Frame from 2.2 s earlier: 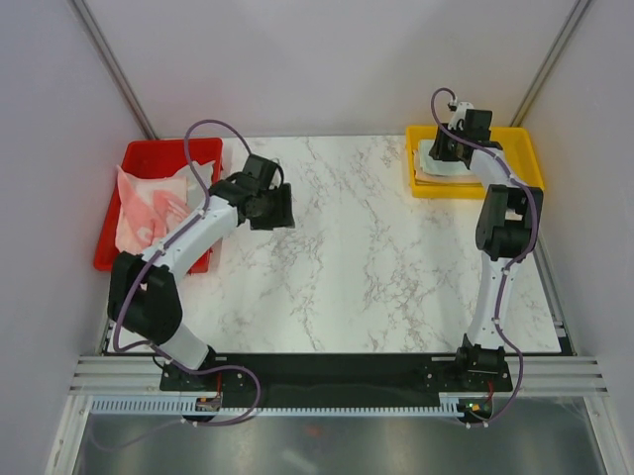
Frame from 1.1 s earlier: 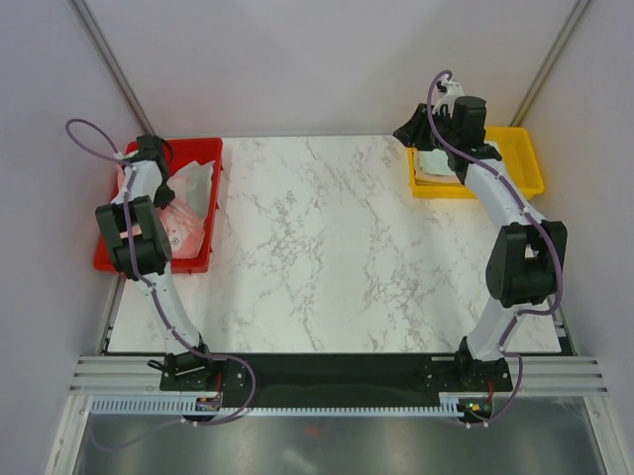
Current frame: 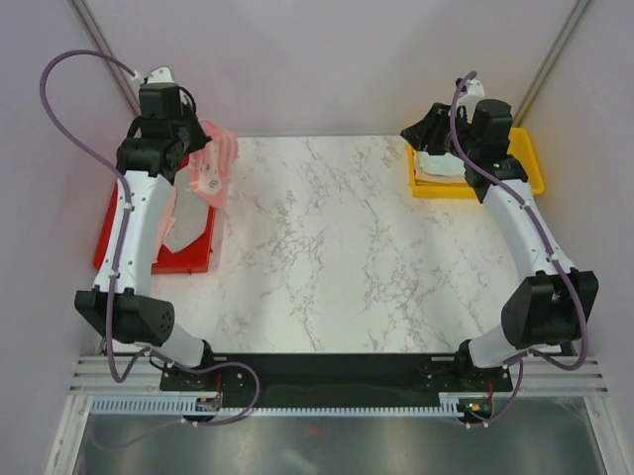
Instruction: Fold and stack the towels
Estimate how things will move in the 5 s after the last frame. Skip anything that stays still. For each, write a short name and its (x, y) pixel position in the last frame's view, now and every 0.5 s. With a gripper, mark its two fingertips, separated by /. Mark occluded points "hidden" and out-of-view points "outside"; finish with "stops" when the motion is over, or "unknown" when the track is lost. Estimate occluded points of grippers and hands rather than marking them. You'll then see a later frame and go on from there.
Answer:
pink rabbit towel: (210, 162) (309, 249) (308, 257) (307, 258) (307, 258) (312, 255) (319, 251) (337, 239) (341, 234) (331, 223) (329, 213)
robot's left gripper: (200, 135)/(200, 135) (296, 242)/(296, 242) (289, 220)/(305, 217) (285, 201)/(301, 198) (289, 203)/(303, 201) (302, 203)/(302, 203) (301, 199)/(301, 199) (293, 205)/(293, 205) (281, 173)/(281, 173) (276, 156)/(276, 156) (287, 137)/(287, 137)
robot's right gripper: (403, 132)/(414, 133) (396, 194)/(407, 196) (353, 236)/(365, 240) (347, 238)/(361, 242) (351, 237)/(351, 237) (355, 232)/(355, 232) (372, 208)/(372, 208) (400, 202)/(400, 202) (413, 164)/(413, 164) (366, 154)/(366, 154) (362, 122)/(362, 122)

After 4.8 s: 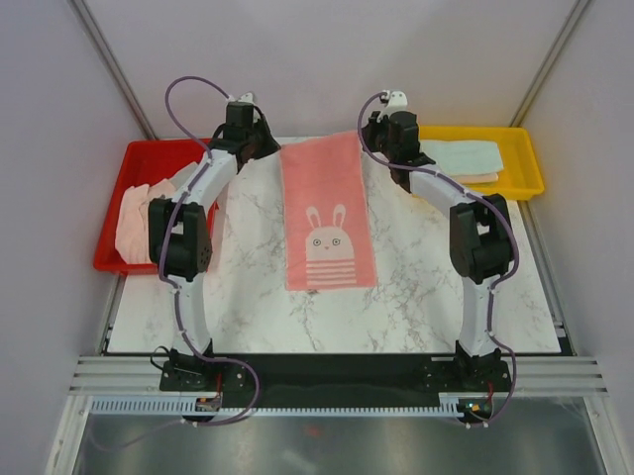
pink rabbit towel: (328, 214) (330, 211) (332, 225) (332, 237) (332, 241) (332, 244) (331, 246) (331, 248) stops
robot's left gripper: (280, 147)/(280, 147) (288, 142)/(288, 142) (285, 179)/(285, 179) (292, 216)/(292, 216) (292, 224)/(292, 224) (287, 256)/(287, 256) (288, 260)/(288, 260) (291, 268)/(291, 268) (286, 272)/(294, 271) (292, 267)/(300, 266) (291, 287)/(298, 286)
robot's right gripper: (362, 131)/(362, 131) (359, 131)/(359, 131) (375, 171)/(375, 171) (380, 221)/(380, 221) (371, 229)/(371, 229) (376, 253)/(376, 253) (374, 253)/(374, 253) (377, 265)/(377, 265) (380, 267)/(381, 267) (372, 264)/(378, 263) (372, 274)/(378, 274)

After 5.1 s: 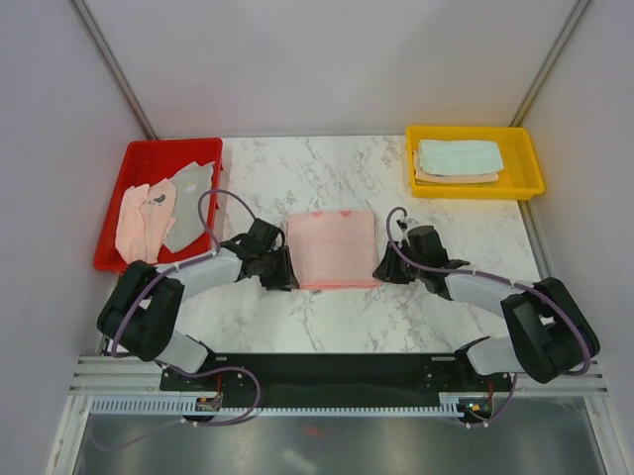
robot's left gripper: (291, 288)/(298, 286) (294, 234)/(302, 232) (290, 218)/(297, 216) (291, 210)/(299, 208) (284, 207)/(293, 206) (292, 213)/(300, 212) (295, 213)/(301, 212) (292, 210)/(301, 209) (301, 204)/(301, 204) (300, 197)/(300, 197) (299, 216)/(299, 216)
robot's right gripper: (373, 274)/(379, 275) (370, 238)/(378, 238) (361, 209)/(368, 208) (363, 210)/(373, 210) (370, 198)/(380, 195) (369, 210)/(377, 208) (369, 212)/(373, 211) (372, 213)/(372, 213) (373, 211)/(373, 211) (380, 201)/(380, 201) (383, 218)/(383, 218)

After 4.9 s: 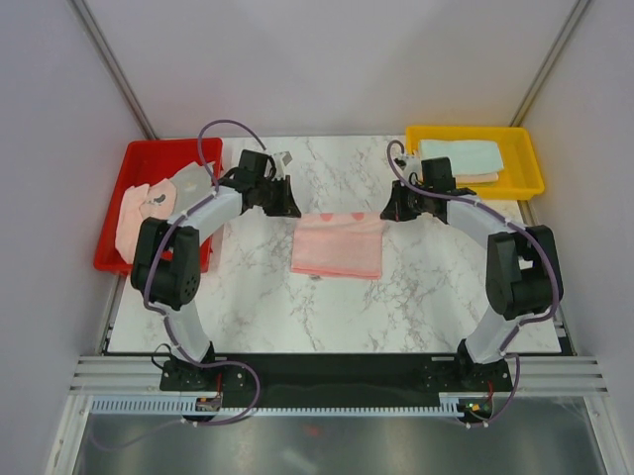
pink rabbit towel: (338, 245) (337, 252) (337, 255) (337, 257) (337, 259) (339, 260) (340, 260) (342, 253) (349, 232) (363, 206) (398, 173)
robot's left gripper: (300, 215)/(300, 215) (297, 233)/(297, 233) (296, 253)/(296, 253) (293, 260)/(293, 260) (282, 247)/(292, 246) (293, 273)/(302, 272) (293, 252)/(303, 250) (289, 262)/(299, 261) (284, 252)/(294, 250) (265, 219)/(277, 218) (264, 225)/(277, 224)
robot's right gripper: (383, 216)/(383, 216) (378, 236)/(378, 236) (382, 250)/(382, 250) (380, 269)/(381, 268) (378, 264)/(387, 264) (366, 272)/(376, 273) (373, 257)/(391, 259) (366, 260)/(382, 262) (374, 251)/(374, 251) (391, 192)/(391, 192) (427, 153)/(427, 153)

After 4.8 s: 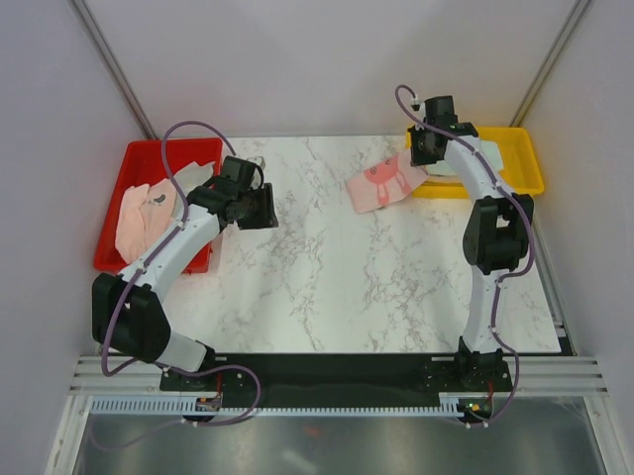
pink rabbit towel: (386, 182) (421, 154) (439, 151) (454, 149) stops
grey towel: (189, 206) (189, 206) (189, 206) (189, 206) (189, 206) (189, 206) (189, 207) (190, 199) (193, 161) (216, 146) (301, 220)
pale peach towel: (145, 220) (145, 220) (145, 220) (145, 220) (145, 220) (145, 220) (145, 220) (147, 219) (160, 217) (172, 215) (176, 215)
robot's left gripper: (264, 225)/(277, 224) (264, 225)/(277, 224) (261, 225)/(275, 224) (259, 225)/(273, 224) (255, 217)/(271, 215) (192, 184)/(212, 177) (194, 181)/(208, 176) (204, 178)/(213, 176) (203, 160)/(203, 160) (211, 87)/(211, 87) (321, 228)/(321, 228)
robot's right gripper: (415, 163)/(415, 163) (451, 141)/(451, 141) (478, 135)/(478, 135) (484, 145)/(484, 145) (486, 148)/(503, 152) (482, 136)/(490, 139) (469, 146)/(475, 149) (457, 110)/(465, 113) (442, 118)/(451, 121) (426, 133)/(435, 136) (408, 176)/(417, 180)

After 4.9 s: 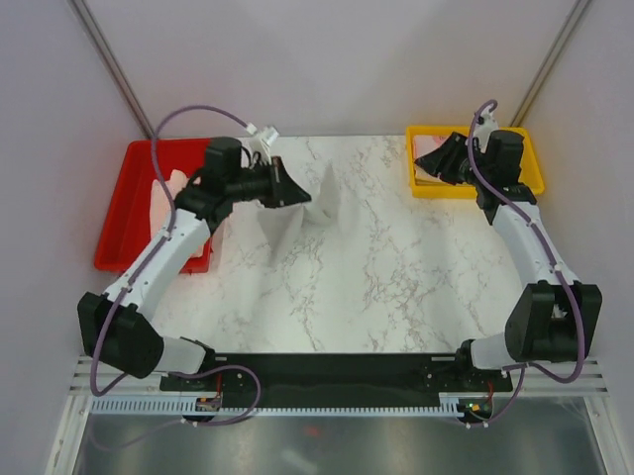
grey towel: (297, 211) (316, 260) (316, 260) (316, 260) (316, 266) (317, 272) (317, 274) (317, 274) (319, 275) (331, 270) (364, 254)
robot's left gripper: (309, 197)/(309, 197) (335, 272)/(344, 272) (282, 213)/(294, 210) (268, 215)/(282, 212) (271, 215)/(278, 214) (284, 221)/(284, 221) (284, 222)/(284, 222) (283, 223)/(283, 223) (284, 228)/(284, 228) (304, 230)/(304, 230) (306, 229)/(306, 229)
robot's right gripper: (417, 161)/(425, 164) (382, 231)/(393, 236) (355, 225)/(367, 226) (340, 223)/(353, 222) (335, 223)/(346, 221) (346, 221)/(346, 221) (345, 222)/(360, 219) (341, 224)/(356, 219) (348, 227)/(348, 227) (370, 219)/(370, 219) (409, 200)/(409, 200)

